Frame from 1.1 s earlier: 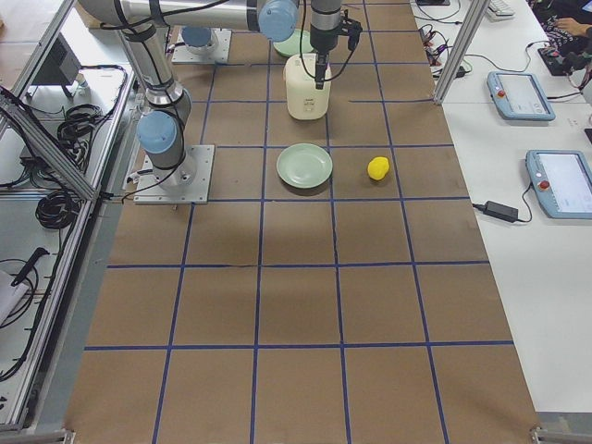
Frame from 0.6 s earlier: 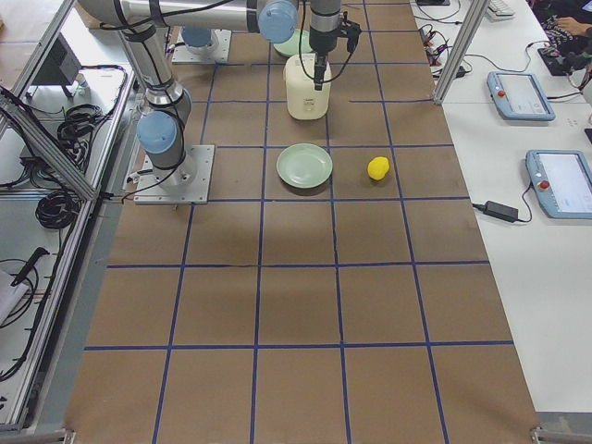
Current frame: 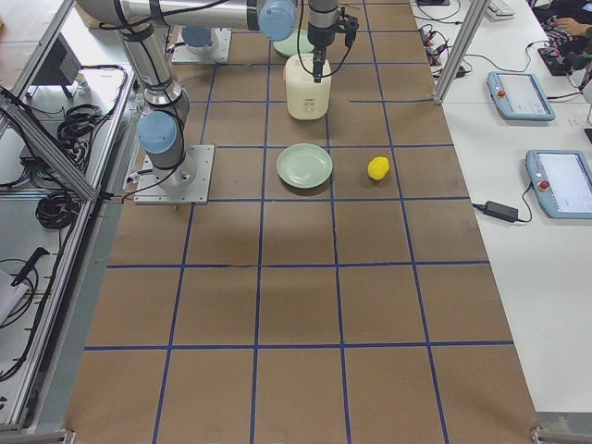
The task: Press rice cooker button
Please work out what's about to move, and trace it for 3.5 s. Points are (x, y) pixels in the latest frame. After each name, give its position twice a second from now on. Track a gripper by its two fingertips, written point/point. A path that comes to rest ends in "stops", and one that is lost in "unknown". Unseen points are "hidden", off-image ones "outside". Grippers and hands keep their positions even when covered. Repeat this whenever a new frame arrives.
cream rice cooker lid: (307, 69) (307, 69) (307, 69) (307, 69) (307, 69) (307, 67) (306, 55) (305, 42)
black robot gripper: (315, 82)/(319, 82) (312, 79)/(316, 79) (309, 76)/(313, 76) (308, 74)/(311, 74) (309, 75)/(313, 75) (311, 76)/(315, 76) (321, 77)/(324, 77) (330, 78)/(334, 78)

